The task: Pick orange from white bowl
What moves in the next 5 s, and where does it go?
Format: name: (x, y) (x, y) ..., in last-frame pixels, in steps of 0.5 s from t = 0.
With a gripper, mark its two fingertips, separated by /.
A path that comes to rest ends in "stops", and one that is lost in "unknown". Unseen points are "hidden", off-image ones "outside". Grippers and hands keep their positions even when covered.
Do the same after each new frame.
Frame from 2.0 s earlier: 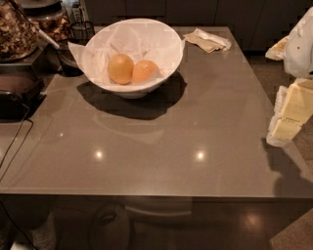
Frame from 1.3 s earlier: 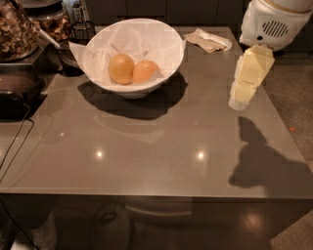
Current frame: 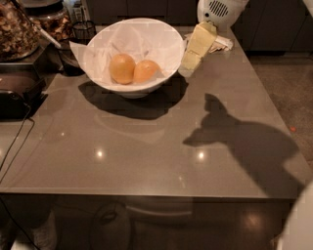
robot gripper: (185, 74)/(186, 43) (171, 71)/(175, 41) (156, 67)/(164, 39) (145, 65)/(155, 38) (139, 65)/(149, 38) (141, 67)/(153, 41) (144, 69)/(157, 44) (144, 73)/(157, 47) (142, 77)/(155, 51) (140, 79)/(153, 53) (139, 81)/(152, 56)

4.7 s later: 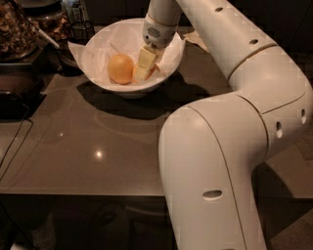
orange: (146, 73) (146, 73) (146, 73) (145, 73) (145, 72) (148, 64) (150, 57) (151, 56) (155, 54) (155, 58) (155, 62)
robot gripper: (139, 80)/(153, 54) (139, 82)/(152, 57) (138, 84)/(152, 60) (138, 83)/(151, 61) (138, 82)/(150, 65) (140, 77)/(152, 57) (144, 69)/(155, 50) (144, 70)/(155, 49) (148, 70)/(157, 46) (148, 76)/(157, 49) (147, 82)/(156, 53)

